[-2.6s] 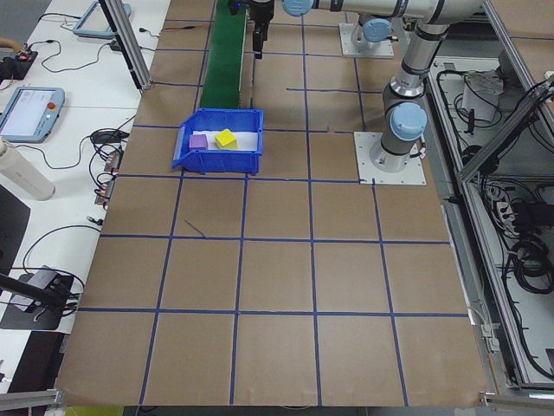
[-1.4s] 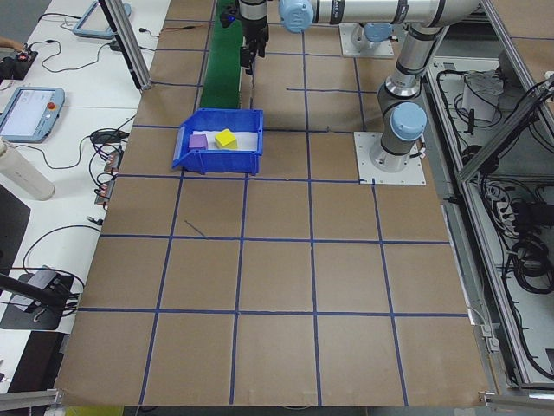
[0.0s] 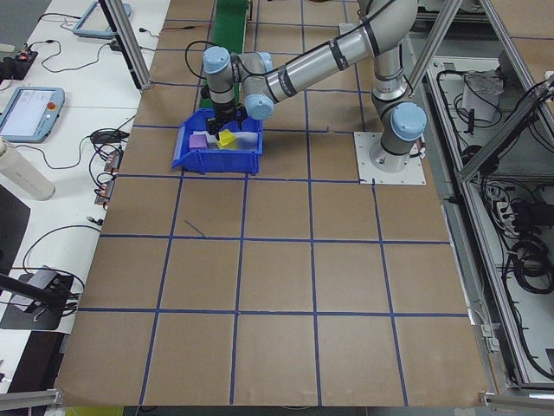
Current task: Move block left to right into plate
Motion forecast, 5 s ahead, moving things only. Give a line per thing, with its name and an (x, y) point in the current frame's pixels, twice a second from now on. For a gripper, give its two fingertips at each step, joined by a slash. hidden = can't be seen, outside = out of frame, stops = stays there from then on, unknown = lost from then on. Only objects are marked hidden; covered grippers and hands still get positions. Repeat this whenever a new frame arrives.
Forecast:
yellow block: (226, 140) (226, 140) (226, 140) (226, 140) (222, 125) (217, 110) (219, 101) (221, 91) (222, 86) (222, 81) (223, 76)
robot's left gripper: (218, 138)/(239, 129) (214, 143)/(234, 134) (219, 145)/(231, 139) (221, 144)/(228, 140) (214, 130)/(220, 126) (217, 101)/(221, 96) (219, 90)/(221, 85) (218, 94)/(224, 78) (215, 85)/(220, 69) (206, 93)/(216, 77) (197, 122)/(216, 111)

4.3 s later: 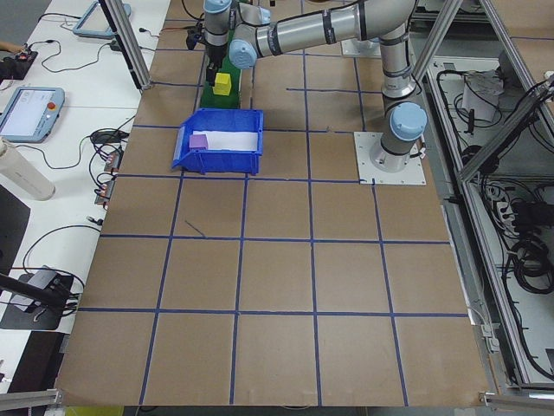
yellow block: (222, 84) (222, 79) (223, 73) (224, 68) (224, 63) (225, 59) (225, 56) (226, 50) (226, 44) (227, 42) hidden
purple block: (198, 144) (198, 144) (198, 144) (198, 144) (198, 144) (198, 144) (198, 144) (201, 142) (203, 140) (210, 126) (222, 101)
robot's left gripper: (212, 85)/(219, 68) (199, 107)/(214, 94) (198, 132)/(219, 122) (193, 138)/(216, 133) (193, 142)/(217, 139) (189, 142)/(213, 142) (189, 142)/(213, 142) (199, 147)/(213, 147) (198, 143)/(210, 143) (204, 122)/(214, 117) (221, 98)/(228, 90)
robot's right gripper: (272, 7)/outside (273, 8)/outside (273, 8)/outside (274, 10)/outside (274, 10)/outside (271, 9)/outside (253, 18)/(254, 9) (242, 22)/(243, 15) (229, 28)/(231, 22) (224, 35)/(227, 30) (226, 39)/(226, 37)

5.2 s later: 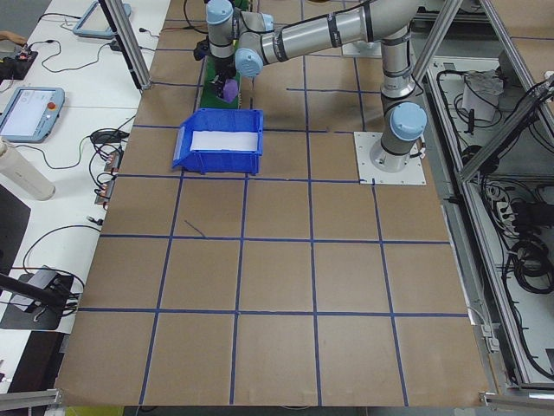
purple block: (228, 90) (225, 89) (223, 87) (223, 81) (224, 75) (224, 70) (225, 65) (226, 60) (226, 55) (227, 50) (227, 45)
robot's left gripper: (223, 94)/(228, 87) (218, 97)/(226, 84) (216, 93)/(225, 79) (222, 76)/(232, 62) (245, 61)/(254, 46) (256, 59)/(264, 44) (260, 59)/(264, 43) stops
robot's right gripper: (225, 35)/(225, 33) (233, 4)/(232, 2) outside outside outside outside outside outside outside (257, 14)/(260, 8) (253, 23)/(257, 18)

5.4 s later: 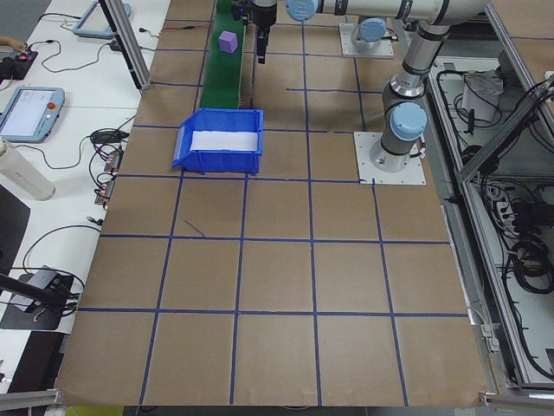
purple block: (228, 42) (228, 37) (229, 33) (229, 30) (229, 27) hidden hidden hidden hidden hidden hidden
robot's right gripper: (246, 26)/(252, 21) (235, 26)/(241, 21) (225, 26)/(233, 22) (225, 33)/(231, 30) (226, 31)/(229, 29) (232, 10)/(233, 6) outside outside outside stops

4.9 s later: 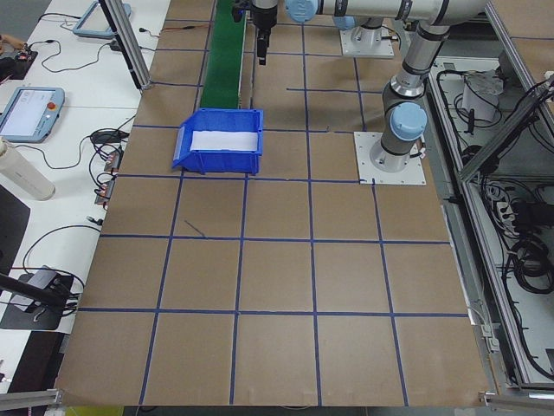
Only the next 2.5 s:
robot's right gripper: outside outside outside (254, 2)/outside outside outside

